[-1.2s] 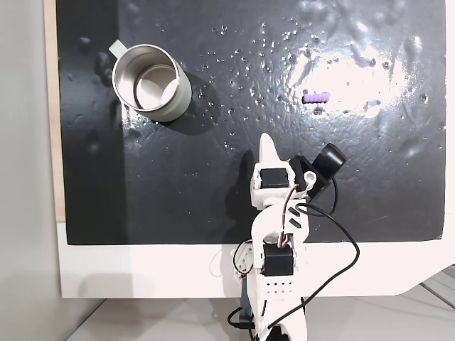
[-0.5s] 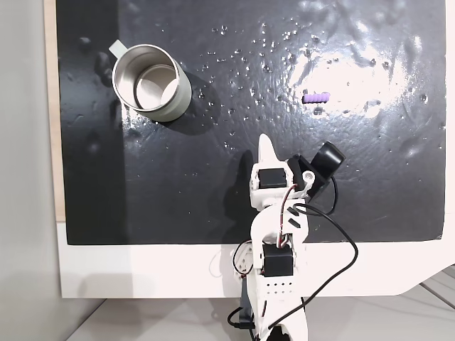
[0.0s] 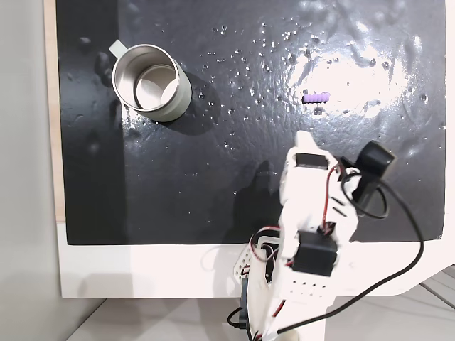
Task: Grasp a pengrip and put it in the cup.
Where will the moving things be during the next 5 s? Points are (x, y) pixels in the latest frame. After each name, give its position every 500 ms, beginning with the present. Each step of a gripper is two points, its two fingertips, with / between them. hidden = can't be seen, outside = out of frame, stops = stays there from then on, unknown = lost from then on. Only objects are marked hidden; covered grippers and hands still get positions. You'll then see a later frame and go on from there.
purple pen grip: (316, 98) (316, 98) (316, 98) (316, 98) (316, 98) (318, 109) (347, 108) (327, 96) hidden hidden hidden
white robot gripper: (300, 131)/(306, 134) (307, 113)/(312, 128) (313, 95)/(318, 123) (320, 77)/(323, 118) (319, 82)/(323, 119) (319, 102)/(321, 117) (349, 103)/(350, 113) (328, 90)/(330, 101) (250, 84)/(254, 95) (161, 80)/(166, 90) (138, 74)/(151, 91)

